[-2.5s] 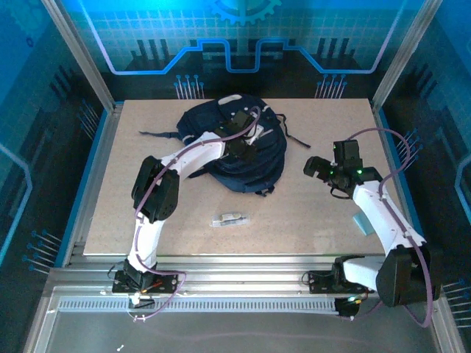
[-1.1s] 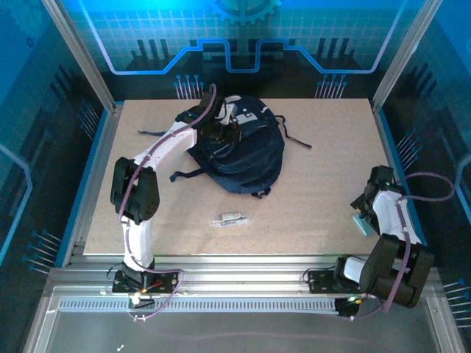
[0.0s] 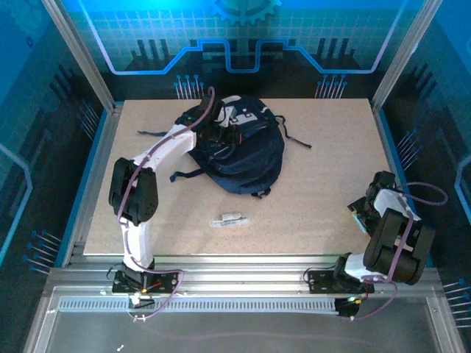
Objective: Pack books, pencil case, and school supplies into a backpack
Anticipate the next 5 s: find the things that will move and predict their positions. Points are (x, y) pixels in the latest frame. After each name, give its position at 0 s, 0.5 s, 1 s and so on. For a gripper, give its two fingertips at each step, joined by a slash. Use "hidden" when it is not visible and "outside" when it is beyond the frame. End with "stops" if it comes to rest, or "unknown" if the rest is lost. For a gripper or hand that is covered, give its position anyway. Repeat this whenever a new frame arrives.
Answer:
small light blue notebook: (364, 222) (361, 210) (343, 193) (315, 170) (283, 150) (261, 140) (259, 141) (258, 142) (254, 140) (250, 138) (249, 138)
right gripper: (358, 218)/(350, 208) (355, 211)/(348, 201) (337, 198)/(332, 191) (311, 176)/(308, 171) (279, 157)/(278, 152) (255, 145)/(253, 140) (253, 144)/(251, 139) (258, 148)/(256, 142) (255, 146)/(251, 139) (252, 145)/(245, 136) (262, 152)/(249, 140)

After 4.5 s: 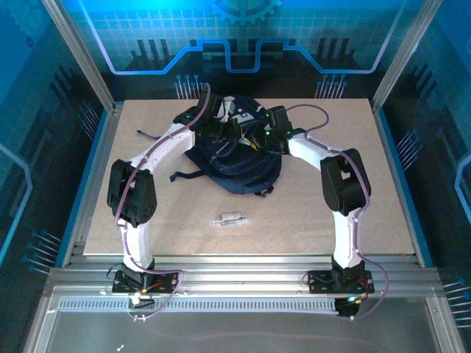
clear plastic pencil case: (230, 219) (230, 219) (230, 219) (230, 219) (230, 219) (229, 222) (230, 225) (240, 210) (254, 176) (256, 150) (244, 144)
right gripper: (252, 145)/(245, 136) (262, 152)/(249, 140) (240, 203)/(234, 196) (233, 217)/(231, 206) (226, 231)/(229, 215) (222, 239)/(227, 223) (225, 234)/(229, 224) (236, 216)/(239, 209) (249, 178)/(252, 173) (252, 150)/(252, 143) (246, 145)/(241, 135)

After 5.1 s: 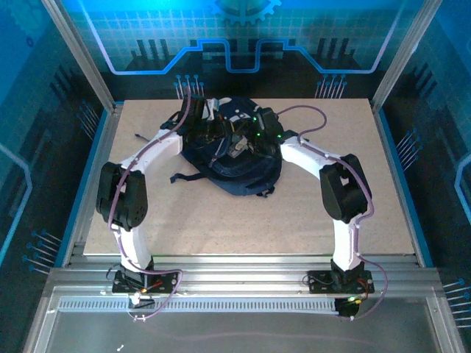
navy blue backpack: (230, 145) (230, 145) (230, 145) (230, 145) (231, 145) (242, 146) (248, 147) (247, 146) (246, 145) (239, 143) (238, 143)
left gripper: (231, 131)/(231, 127) (219, 140)/(227, 130) (208, 150)/(222, 132) (194, 163)/(205, 146) (205, 164)/(208, 158) (222, 168)/(224, 163) (231, 170)/(233, 166) (227, 169)/(229, 165) (224, 168)/(225, 164) (212, 163)/(213, 159) (210, 160)/(211, 156)
right gripper: (245, 144)/(239, 134) (252, 159)/(248, 149) (258, 174)/(258, 164) (244, 182)/(244, 171) (241, 181)/(242, 171) (242, 180)/(243, 173) (244, 180)/(245, 175) (250, 183)/(250, 177) (256, 185)/(256, 180) (275, 185)/(273, 180) (255, 182)/(252, 172)

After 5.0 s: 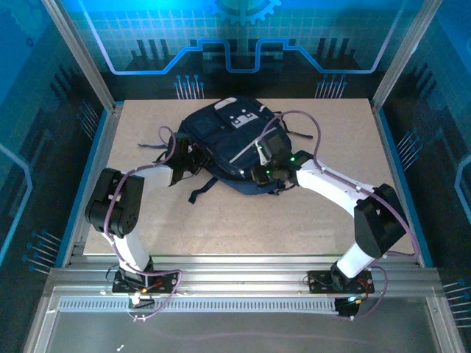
navy blue backpack: (238, 143) (238, 143) (238, 143) (238, 143) (242, 147) (244, 152) (240, 154) (245, 152) (248, 150) (243, 149) (238, 147)
left gripper: (210, 160)/(211, 156) (212, 161)/(213, 157) (210, 161)/(214, 155) (209, 162)/(214, 153) (206, 155)/(215, 142) (201, 149)/(213, 132) (187, 156)/(201, 137) (201, 177)/(210, 163) (210, 172)/(215, 163) (205, 170)/(210, 162) (200, 168)/(204, 161)
right gripper: (255, 182)/(252, 172) (238, 182)/(235, 175) (245, 180)/(242, 175) (251, 178)/(249, 175) (243, 179)/(240, 175) (230, 178)/(228, 175) (216, 173)/(213, 169) (218, 175)/(216, 171) (238, 179)/(237, 175) (256, 175)/(254, 172) (273, 171)/(270, 168)

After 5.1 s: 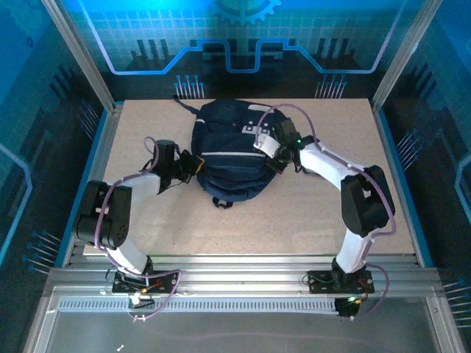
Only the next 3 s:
navy blue backpack: (237, 147) (228, 140) stops
left gripper: (199, 168)/(203, 160) (191, 169)/(195, 163) (188, 165)/(191, 160) (177, 166)/(175, 157) (171, 174)/(168, 162) (174, 181)/(171, 168) (175, 176)/(172, 163)
right gripper: (277, 170)/(274, 168) (275, 152)/(272, 149) (270, 146)/(263, 139) (292, 172)/(288, 162) (304, 185)/(302, 173) (301, 182)/(300, 168) (301, 181)/(300, 167)

